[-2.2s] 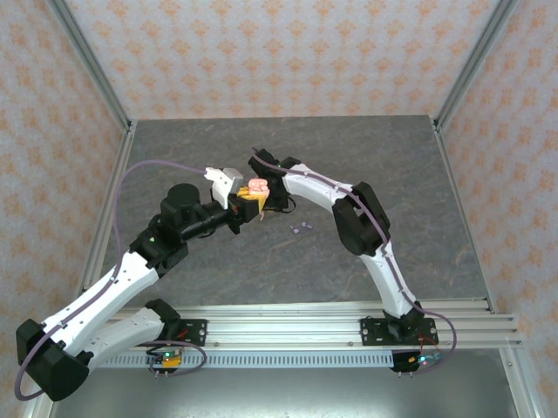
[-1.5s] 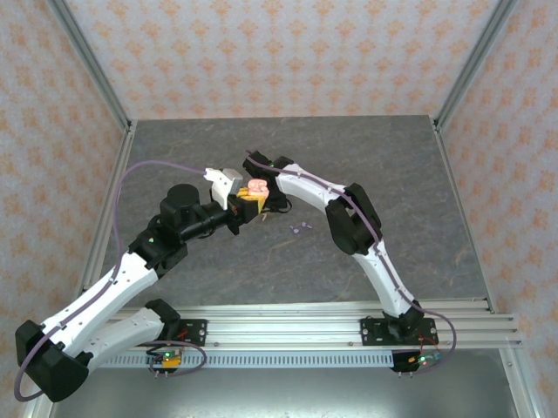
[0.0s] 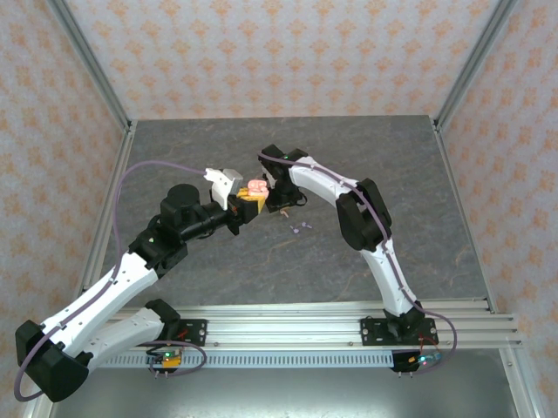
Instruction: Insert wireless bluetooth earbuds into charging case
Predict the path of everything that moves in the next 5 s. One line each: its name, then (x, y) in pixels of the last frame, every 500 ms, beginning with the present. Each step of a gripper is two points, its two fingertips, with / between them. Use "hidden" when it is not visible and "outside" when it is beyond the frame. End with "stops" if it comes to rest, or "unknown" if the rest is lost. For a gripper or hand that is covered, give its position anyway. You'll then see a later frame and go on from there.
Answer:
pink round charging case: (257, 188) (257, 188) (257, 188) (257, 189) (259, 189) (262, 191) (265, 193) (265, 194) (270, 190) (275, 186) (280, 182)
pink earbud: (284, 213) (284, 213) (285, 214) (286, 214) (289, 213) (295, 210) (295, 201) (294, 184) (292, 176) (287, 175) (283, 175)
left gripper: (249, 188)/(267, 194) (249, 188)/(267, 194) (249, 188)/(267, 195) (249, 189)/(267, 195) (251, 190)/(268, 196) (255, 191)/(271, 197) (257, 193)/(273, 198) (257, 196)/(273, 200) (262, 193)/(278, 196) (267, 187)/(283, 192) (271, 182)/(288, 187)
right gripper: (278, 209)/(284, 209) (279, 209)/(284, 209) (280, 210)/(285, 210) (282, 210)/(286, 210) (286, 210)/(291, 210) (292, 207)/(297, 207) (293, 197)/(297, 198) (293, 179)/(295, 182) (291, 170)/(292, 173) (286, 169)/(287, 173) (281, 169)/(282, 173)

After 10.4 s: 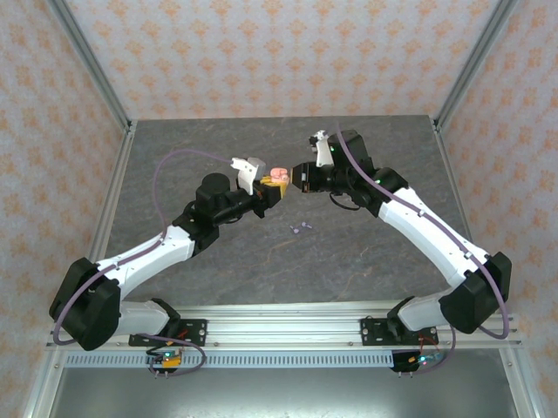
pink round charging case: (279, 176) (281, 176) (283, 178) (287, 181) (292, 195) (294, 202) (293, 201) (292, 197) (291, 186) (289, 175) (288, 169)
pink earbud: (283, 177) (284, 177) (285, 178) hidden hidden (297, 203) (297, 203) (296, 203) hidden hidden hidden
left gripper: (270, 177)/(288, 182) (272, 177)/(289, 184) (274, 179)/(291, 186) (278, 182)/(295, 191) (284, 194)/(298, 203) (285, 201)/(298, 210) (285, 200)/(298, 209) (285, 195)/(297, 205) (286, 182)/(295, 194) (286, 170)/(293, 183) (287, 161)/(293, 175)
right gripper: (291, 174)/(291, 179) (289, 175)/(289, 180) (287, 176)/(288, 181) (286, 176)/(287, 181) (287, 177)/(288, 183) (287, 180)/(289, 186) (286, 181)/(290, 187) (293, 181)/(296, 187) (309, 181)/(311, 187) (325, 181)/(325, 187) (335, 184)/(334, 190)

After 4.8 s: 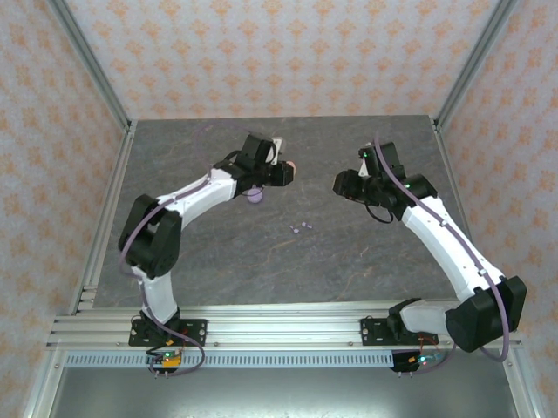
purple round charging case: (255, 196) (255, 196) (255, 196) (255, 196) (255, 196) (255, 196) (255, 196) (258, 197) (272, 203) hidden hidden
left gripper: (286, 162)/(292, 176) (289, 160)/(294, 174) (293, 158)/(295, 172) (294, 157)/(295, 171) (274, 155)/(274, 170) (269, 176)/(266, 191) (264, 184)/(260, 198) (263, 189)/(259, 203) (278, 195)/(273, 208) (280, 197)/(276, 210) (282, 198)/(278, 212)
right gripper: (335, 181)/(334, 187) (336, 188)/(335, 194) (338, 195)/(337, 201) (337, 198)/(337, 204) (336, 199)/(335, 206) (335, 199)/(334, 206) (335, 199)/(334, 206) (335, 200)/(334, 206) (333, 200)/(332, 206) (322, 193)/(324, 201) (312, 186)/(315, 195)

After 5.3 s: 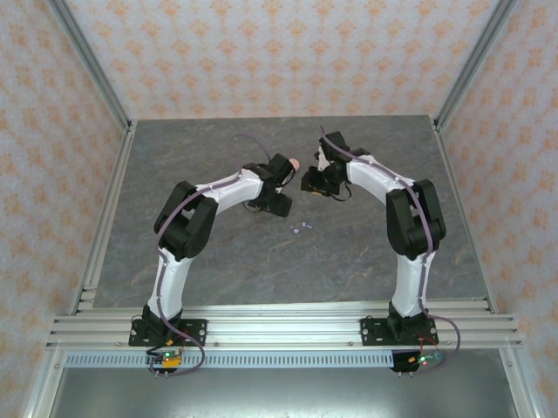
left gripper: (283, 199)/(279, 213) (265, 196)/(262, 211) (268, 197)/(265, 212) (271, 194)/(269, 208) (273, 190)/(272, 204) (271, 188)/(272, 201) (270, 189)/(272, 201) (274, 191)/(275, 203) (278, 192)/(276, 204) stops
right gripper: (305, 182)/(310, 192) (290, 176)/(294, 185) (282, 179)/(284, 189) (285, 186)/(288, 196) (289, 192)/(291, 202) (293, 192)/(294, 202) (292, 187)/(292, 197) (288, 187)/(288, 198) stops

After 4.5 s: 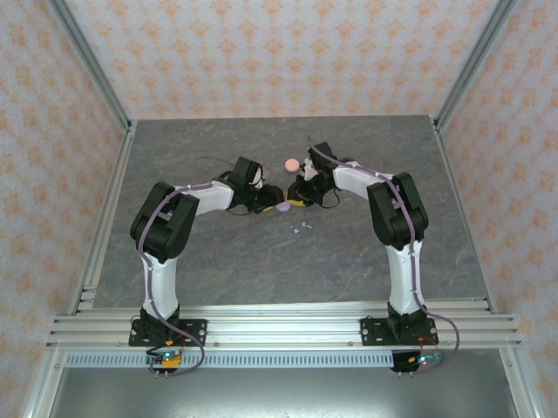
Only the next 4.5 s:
purple round charging case: (283, 205) (284, 204) (285, 201) (286, 189) (288, 184) (291, 185) (291, 184) (291, 183) (290, 179) (289, 168)
left gripper: (282, 192)/(278, 204) (282, 194)/(280, 205) (282, 194)/(281, 203) (283, 184)/(284, 190) (285, 179)/(286, 185) (287, 179)/(288, 185) (288, 179)/(289, 185) (288, 178)/(289, 184) (288, 175)/(289, 181) (283, 169)/(285, 174)
right gripper: (286, 191)/(287, 201) (288, 191)/(289, 202) (292, 188)/(292, 199) (299, 174)/(299, 185) (296, 169)/(296, 179) (295, 171)/(296, 180) (295, 172)/(296, 180) (294, 172)/(295, 181) (292, 171)/(295, 179) (290, 162)/(296, 169)

